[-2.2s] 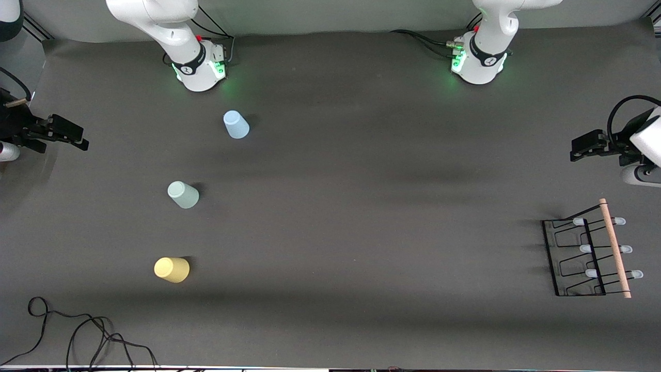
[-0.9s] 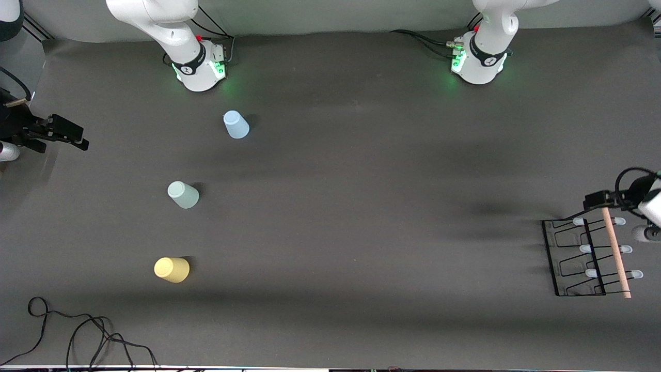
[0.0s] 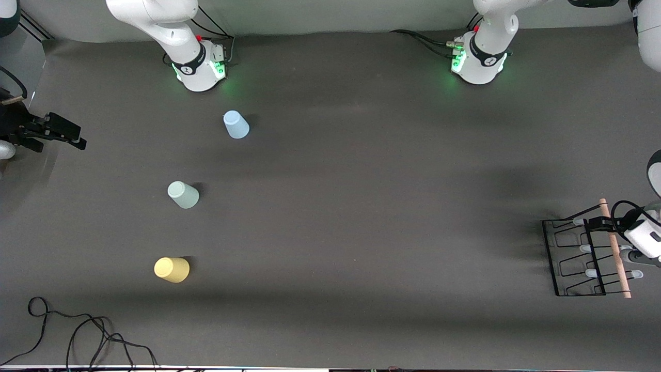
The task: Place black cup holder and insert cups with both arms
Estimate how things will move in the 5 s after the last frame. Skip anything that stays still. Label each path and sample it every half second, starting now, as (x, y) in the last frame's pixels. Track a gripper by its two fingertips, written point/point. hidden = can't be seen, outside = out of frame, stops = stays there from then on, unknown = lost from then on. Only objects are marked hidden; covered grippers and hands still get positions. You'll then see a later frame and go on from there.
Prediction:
black wire cup holder with wooden handle: (589, 251) (583, 252) (558, 248) (462, 232) (388, 215) (347, 200) (339, 199) stops
pale green cup: (183, 194) (183, 194) (183, 194) (183, 194) (183, 194) (183, 194) (183, 194) (183, 194) (183, 194) (183, 194) (171, 185)
robot's left gripper: (591, 228)/(619, 231) (599, 233)/(605, 234) (567, 226)/(574, 226) (469, 210)/(475, 209) (382, 183)/(387, 182) (336, 170)/(342, 170) (334, 173)/(339, 172) (325, 177)/(348, 175) (378, 186)/(415, 182) (475, 196)/(517, 191) (562, 173)/(608, 173)
robot's right gripper: (43, 148)/(83, 146) (44, 148)/(84, 145) (44, 147)/(84, 145) (48, 148)/(87, 146) (48, 148)/(87, 146) (50, 148)/(90, 145) (83, 135)/(120, 132) (96, 143)/(131, 140) (131, 180)/(161, 178) (159, 190)/(186, 189) (168, 191)/(191, 190)

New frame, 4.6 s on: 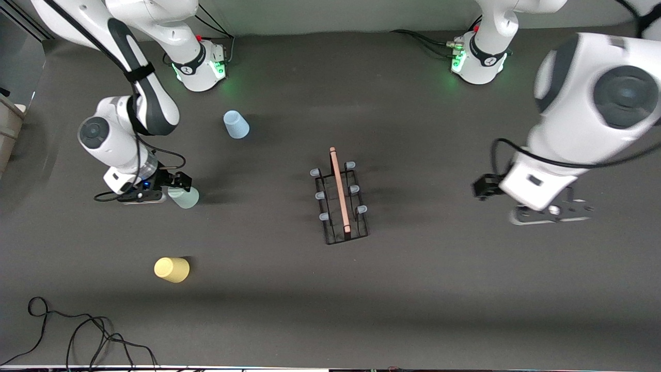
pale green cup: (183, 194) (169, 184) (156, 175) (142, 165) (229, 159) (300, 157) (309, 169) (313, 177) stops
robot's left gripper: (484, 196)/(525, 192) (566, 168)/(611, 168) (558, 148)/(602, 150) (563, 146)/(606, 148) (558, 144)/(601, 146) (557, 144)/(600, 146) (561, 146)/(604, 148) (560, 149)/(603, 152) stops
robot's right gripper: (161, 191)/(187, 189) (169, 191)/(190, 190) (156, 196)/(175, 195) (124, 158)/(147, 162) (226, 138)/(243, 153) (297, 144)/(310, 161) (303, 158)/(315, 174) (306, 169)/(317, 185) (302, 160)/(319, 184) (219, 180)/(246, 200) (111, 237)/(146, 239)

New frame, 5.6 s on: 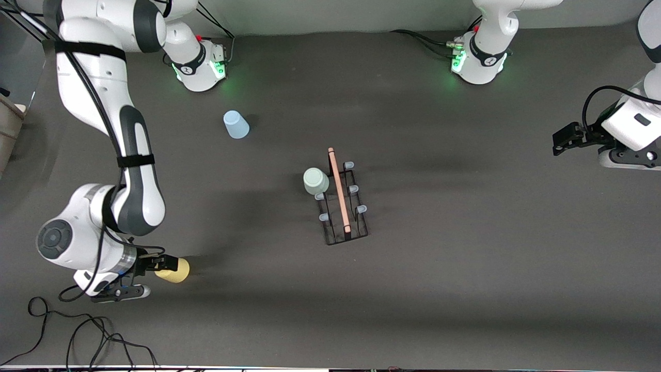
yellow cup: (171, 270) (171, 270) (156, 262) (162, 220) (236, 196) (307, 205) (323, 212) (323, 216) stops
robot's right gripper: (144, 272)/(174, 268) (153, 272)/(180, 269) (147, 265)/(168, 264) (124, 215)/(147, 221) (226, 184)/(243, 201) (305, 193)/(318, 213) (315, 198)/(327, 217) (315, 207)/(326, 225) (316, 209)/(331, 233) (304, 181)/(322, 208) (232, 145)/(261, 169)

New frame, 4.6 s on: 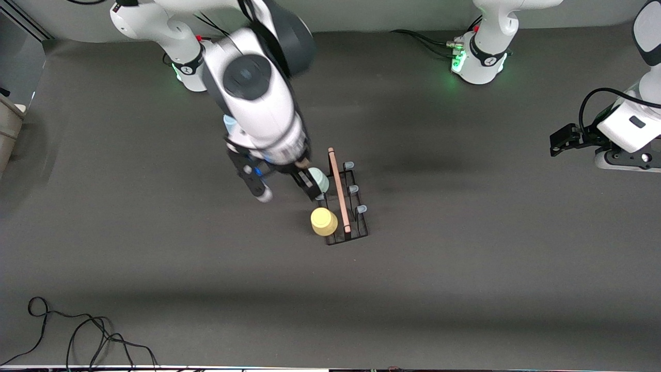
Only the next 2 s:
robot's right gripper: (290, 166)/(310, 194) (204, 144)/(234, 166) (89, 144)/(126, 152) (38, 154)/(78, 151) (39, 154)/(79, 151)

